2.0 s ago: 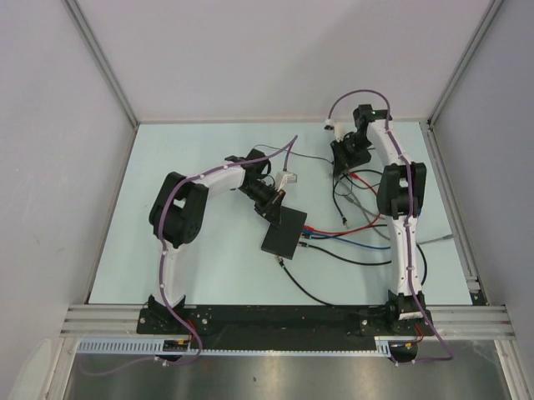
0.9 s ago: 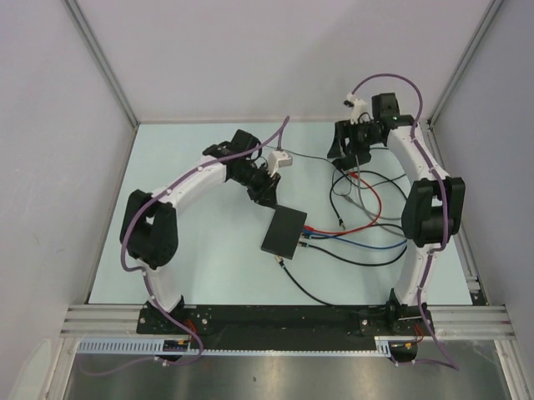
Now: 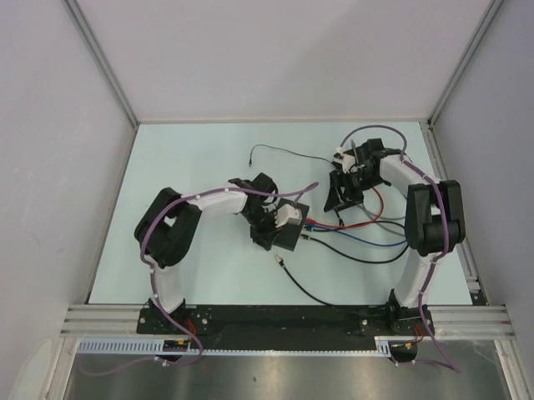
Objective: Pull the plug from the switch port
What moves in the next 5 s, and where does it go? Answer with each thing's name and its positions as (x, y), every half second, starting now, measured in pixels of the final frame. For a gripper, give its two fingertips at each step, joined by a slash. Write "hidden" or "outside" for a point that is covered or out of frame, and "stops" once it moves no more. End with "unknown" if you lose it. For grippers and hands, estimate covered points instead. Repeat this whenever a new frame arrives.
red ethernet cable: (355, 206) (356, 203) (356, 202) (356, 202) (356, 202) (356, 202) (356, 202) (356, 202) (357, 202) (363, 200) (371, 190)
robot's left gripper: (270, 248)/(270, 248) (271, 229)/(273, 233) (281, 227)/(281, 227) (281, 226)/(281, 226) (281, 226)/(281, 226) (281, 226)/(281, 226) stops
robot's right gripper: (325, 210)/(336, 209) (313, 208)/(322, 207) (310, 209)/(316, 210) (309, 211)/(313, 212) (308, 211)/(311, 212) (308, 212)/(311, 213) (308, 213)/(310, 214) (309, 212)/(310, 212) (310, 213)/(311, 213) (321, 214)/(321, 214) (337, 175)/(337, 175)

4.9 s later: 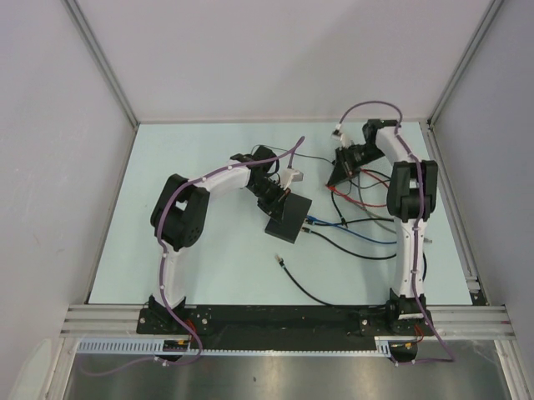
robot's right gripper: (329, 185)/(329, 185) (353, 163)/(362, 163) (320, 192)/(326, 190) (318, 211)/(323, 210) (311, 213)/(315, 214) (308, 214)/(312, 215) (307, 215)/(311, 216) (307, 217)/(309, 217) (308, 216)/(309, 217) (309, 216)/(310, 217) (314, 217)/(315, 218)

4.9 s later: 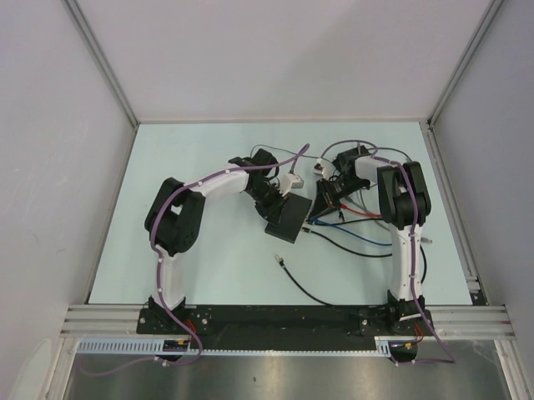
blue ethernet cable: (375, 233) (387, 220) (393, 203) (392, 187) (393, 193) stops
robot's left gripper: (278, 225)/(278, 225) (278, 225)/(279, 225) (279, 225)/(280, 226) (280, 225)/(280, 226) (273, 231)/(275, 233) (271, 237)/(271, 238) (274, 236)/(275, 237) (280, 224)/(280, 225) stops
robot's right gripper: (311, 217)/(312, 217) (322, 212)/(322, 212) (364, 145)/(365, 144) (347, 130)/(357, 128) (322, 183)/(331, 182) (307, 208)/(313, 208) (304, 208)/(310, 209) (303, 207)/(309, 208) (307, 212)/(310, 213) stops

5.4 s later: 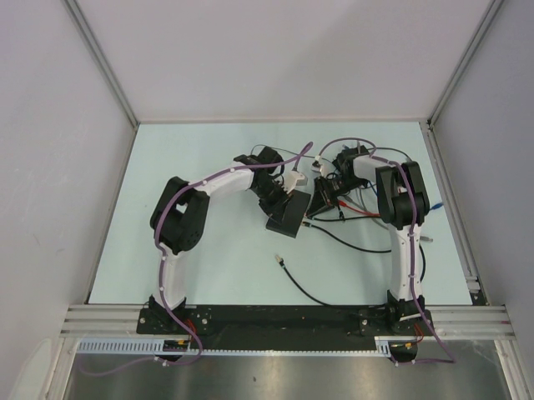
robot's right gripper: (308, 214)/(309, 215) (309, 215)/(310, 215) (312, 215)/(313, 216) (314, 216)/(315, 217) (312, 214)/(318, 218) (312, 215)/(316, 219) (312, 217)/(315, 219) (311, 220)/(312, 220) (312, 220)/(312, 220) (312, 221)/(313, 222) (315, 225)/(315, 225)

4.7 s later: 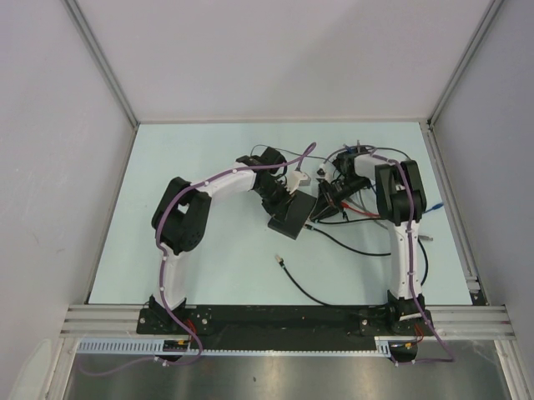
black network switch: (292, 215) (290, 213) (287, 212) (280, 208) (278, 208) (278, 208) (278, 208) (278, 208) (279, 212) (279, 216) (282, 220)
robot's right gripper: (313, 219)/(314, 220) (314, 224)/(315, 224) (307, 215)/(308, 215) (297, 210)/(300, 211) (294, 207)/(299, 210) (295, 209)/(297, 211) (295, 211)/(297, 212) (296, 213)/(297, 213) (299, 221)/(300, 221) (301, 221)/(302, 221) (303, 225)/(304, 226)

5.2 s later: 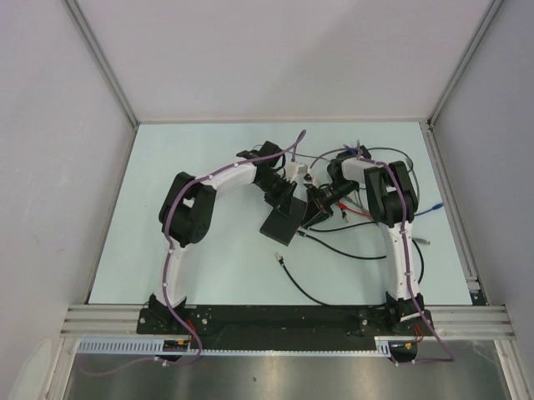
black network switch: (284, 221) (284, 221) (284, 218) (282, 213) (282, 214) (277, 207) (275, 201) (275, 203) (275, 203) (276, 208) (272, 217)
robot's left gripper: (288, 215)/(288, 215) (288, 214)/(292, 216) (251, 199)/(263, 201) (268, 208)/(276, 205) (271, 209)/(276, 204) (257, 210)/(268, 206) (248, 223)/(261, 219) (258, 226)/(269, 216) (259, 225)/(269, 213) (253, 223)/(260, 219) (257, 200)/(259, 199)
robot's right gripper: (304, 227)/(305, 228) (303, 227)/(304, 227) (305, 222)/(305, 222) (301, 215)/(302, 215) (300, 215)/(301, 215) (294, 209)/(295, 209) (292, 208)/(293, 209) (290, 207)/(291, 208) (290, 207)/(291, 208) (292, 210)/(292, 211) (290, 218)/(293, 221)

